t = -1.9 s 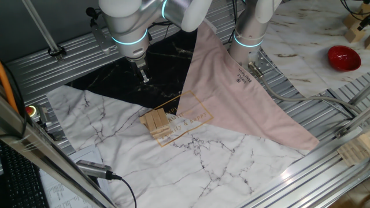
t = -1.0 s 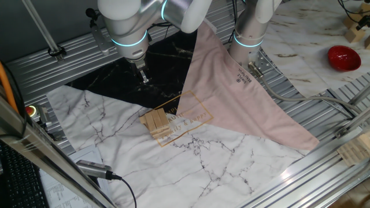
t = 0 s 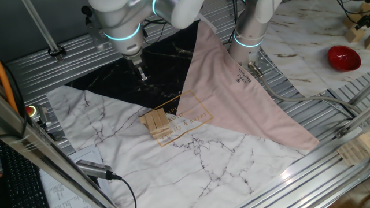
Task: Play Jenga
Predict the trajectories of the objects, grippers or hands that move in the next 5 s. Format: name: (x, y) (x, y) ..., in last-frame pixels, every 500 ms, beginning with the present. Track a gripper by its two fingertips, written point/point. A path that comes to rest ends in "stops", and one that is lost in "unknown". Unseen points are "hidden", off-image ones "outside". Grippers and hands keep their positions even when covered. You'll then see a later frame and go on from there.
gripper: (143, 78)/(143, 78) (143, 78)/(143, 78) (142, 78)/(142, 78) (139, 78)/(139, 78) (135, 80)/(135, 80) (140, 87)/(140, 87) (145, 95)/(145, 95) (145, 96)/(145, 96) (137, 100)/(137, 100) (131, 90)/(131, 90) (132, 98)/(132, 98)

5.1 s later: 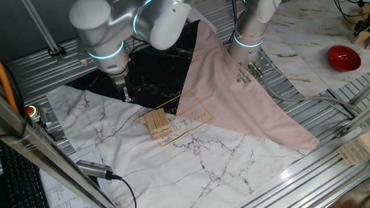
wooden cube: (358, 36) (356, 36) (356, 38) (355, 37) (352, 35) (348, 36) (346, 37) (342, 37) (340, 38) stops
gripper: (132, 100)/(132, 100) (130, 102)/(130, 102) (129, 103)/(129, 103) (129, 103)/(129, 103) (130, 102)/(130, 102) (130, 103)/(130, 103) (129, 103)/(129, 103) (128, 111)/(128, 111) (131, 116)/(131, 116) (137, 116)/(137, 116) (138, 118)/(138, 118)

